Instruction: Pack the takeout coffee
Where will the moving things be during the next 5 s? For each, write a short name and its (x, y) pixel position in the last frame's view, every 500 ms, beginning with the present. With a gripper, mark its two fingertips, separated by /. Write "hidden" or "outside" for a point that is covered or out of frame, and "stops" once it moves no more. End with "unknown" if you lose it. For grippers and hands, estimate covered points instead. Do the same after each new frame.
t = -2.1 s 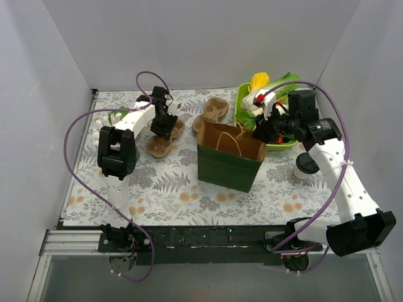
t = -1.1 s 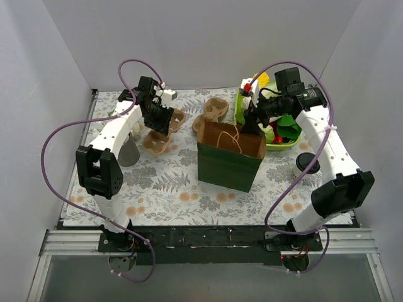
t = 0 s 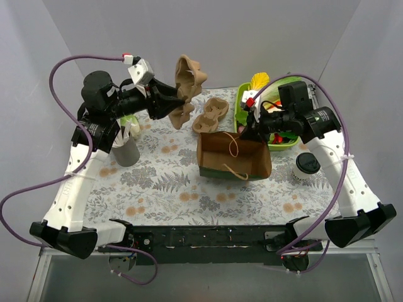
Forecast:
green paper bag: (234, 157) (231, 160) (229, 163) (227, 166) (224, 167) (222, 167) (220, 166) (219, 166) (218, 166) (216, 165) (214, 164)
brown pulp cup carrier: (186, 92) (200, 109) (214, 127) (226, 142) (225, 148) (222, 156) (223, 159) (223, 161) (222, 163) (219, 164) hidden
robot's left gripper: (180, 91)/(184, 99) (213, 113)/(215, 123) (222, 131)/(223, 141) (221, 138)/(221, 148) (219, 143)/(217, 152) (219, 150)/(215, 159) (217, 151)/(213, 159) (218, 152)/(213, 160) (217, 152)/(213, 160) stops
robot's right gripper: (240, 136)/(240, 136) (238, 140)/(238, 140) (239, 139)/(239, 139) (238, 141)/(238, 141) (238, 140)/(238, 140) (234, 142)/(234, 142) (232, 141)/(232, 141) (233, 140)/(233, 140) (233, 140)/(233, 140) (235, 132)/(240, 119) (258, 119)/(266, 109)

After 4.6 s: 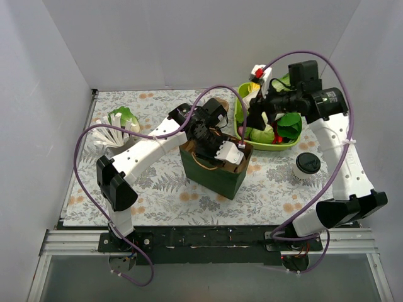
green paper bag: (215, 165) (214, 164) (210, 165) (209, 165) (208, 166) (207, 166) (206, 167) (205, 168) (203, 168) (203, 168) (207, 166)
robot's left gripper: (215, 153)/(211, 161) (214, 154)/(210, 161) (210, 160)/(206, 167) (207, 166)/(203, 172) (203, 170)/(200, 176) (202, 167)/(200, 174) (200, 170)/(198, 176) (199, 170)/(197, 177) (198, 172)/(196, 179) (194, 172)/(191, 180) (206, 153)/(207, 170)
robot's right gripper: (242, 123)/(249, 111) (257, 126)/(265, 116) (257, 137)/(264, 126) (256, 139)/(263, 129) (256, 140)/(263, 130) (256, 139)/(262, 129) (250, 155)/(250, 136) (239, 165)/(235, 152) (235, 160)/(235, 160) (233, 158)/(233, 158) (236, 150)/(236, 150)

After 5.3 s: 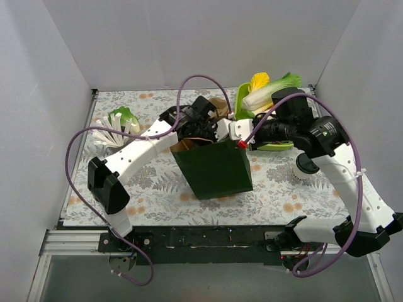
green paper bag: (212, 165) (212, 171) (212, 170) (216, 164) (220, 176) (222, 192) (218, 184) (216, 179) stops
brown pulp cup carrier: hidden hidden hidden (213, 167) (214, 178) (216, 195) (215, 192) hidden hidden hidden hidden
robot's left gripper: (207, 144)/(213, 162) (213, 112)/(225, 132) (192, 78)/(214, 96) (180, 99)/(201, 113) (167, 94)/(189, 108) (172, 102)/(193, 115) (176, 93)/(196, 105) (175, 98)/(192, 108) (184, 106)/(198, 116) (186, 109)/(199, 119) (187, 111)/(200, 121)
robot's right gripper: (236, 135)/(236, 135) (241, 160)/(241, 157) (230, 150)/(231, 130) (220, 144)/(220, 144) (226, 162)/(226, 162) (223, 170)/(223, 170) (221, 155)/(221, 150) (234, 144)/(237, 129) (293, 147)/(311, 138) (297, 157)/(316, 150) (298, 162)/(316, 155)

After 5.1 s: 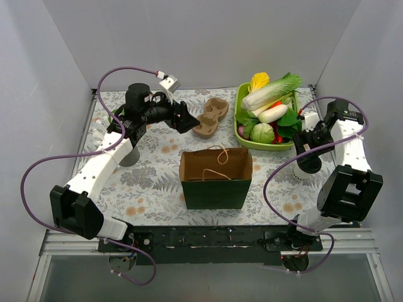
white coffee cup with black lid: (306, 167) (305, 167) (305, 167) (305, 167) (305, 167) (306, 167) (305, 169) (304, 163) (296, 140) (276, 117) (271, 118)
robot's left gripper: (187, 111)/(200, 121) (188, 111)/(200, 122) (188, 111)/(200, 122) (188, 112)/(200, 123) (189, 112)/(201, 123) (189, 113)/(201, 124) (189, 114)/(200, 125) (188, 116)/(200, 127) (188, 129)/(194, 146) (208, 135)/(204, 156) (220, 133)/(216, 155)
robot's right gripper: (298, 162)/(316, 155) (299, 161)/(316, 154) (299, 162)/(317, 155) (299, 160)/(317, 153) (298, 162)/(316, 155) (300, 163)/(317, 157) (301, 166)/(317, 159) (301, 166)/(316, 159) (296, 146)/(312, 138) (280, 120)/(293, 107) (276, 120)/(289, 109)

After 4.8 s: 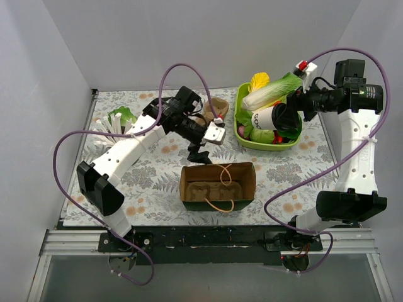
green paper bag: (217, 187) (216, 181) (215, 178) (216, 178) (215, 177) (213, 173) (214, 170) (214, 169) (215, 167) (213, 165) (212, 164)
brown pulp cup carrier: (214, 192) hidden hidden hidden hidden hidden hidden hidden (214, 178) (212, 176) (211, 174)
white coffee cup with black lid: (272, 118) (270, 118) (267, 118) (265, 118) (264, 118) (263, 118) (263, 118) (263, 107) (250, 113) (245, 127) (227, 148)
robot's left gripper: (222, 143)/(213, 164) (211, 119)/(210, 144) (216, 136)/(211, 161) (226, 139)/(221, 158) (235, 134)/(231, 149) (236, 136)/(235, 144) (231, 133)/(231, 139) (230, 136)/(230, 137) (220, 134)/(221, 135) (214, 134)/(215, 135) (215, 132)/(215, 133)
robot's right gripper: (277, 120)/(289, 108) (276, 121)/(289, 110) (272, 120)/(285, 110) (272, 120)/(285, 110) (270, 119)/(283, 110) (269, 120)/(282, 110) (269, 120)/(282, 110) (269, 117)/(281, 108) (256, 116)/(265, 96) (256, 135)/(262, 112) (237, 153)/(236, 128)

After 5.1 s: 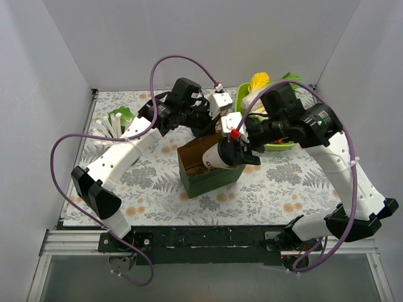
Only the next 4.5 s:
brown pulp cup carrier: (211, 174) (211, 166) (210, 165) hidden (209, 167) (209, 167) hidden hidden hidden hidden
white coffee cup with black lid: (221, 155) (225, 174) hidden hidden (213, 179) (210, 176) (207, 171) (207, 170) (205, 168) (203, 166)
robot's right gripper: (233, 161)/(229, 136) (238, 183)/(230, 161) (230, 171)/(223, 149) (228, 171)/(219, 151) (239, 178)/(230, 158) (233, 172)/(225, 153) (230, 170)/(222, 151) (229, 169)/(220, 151) (227, 168)/(218, 150) (225, 167)/(215, 151)

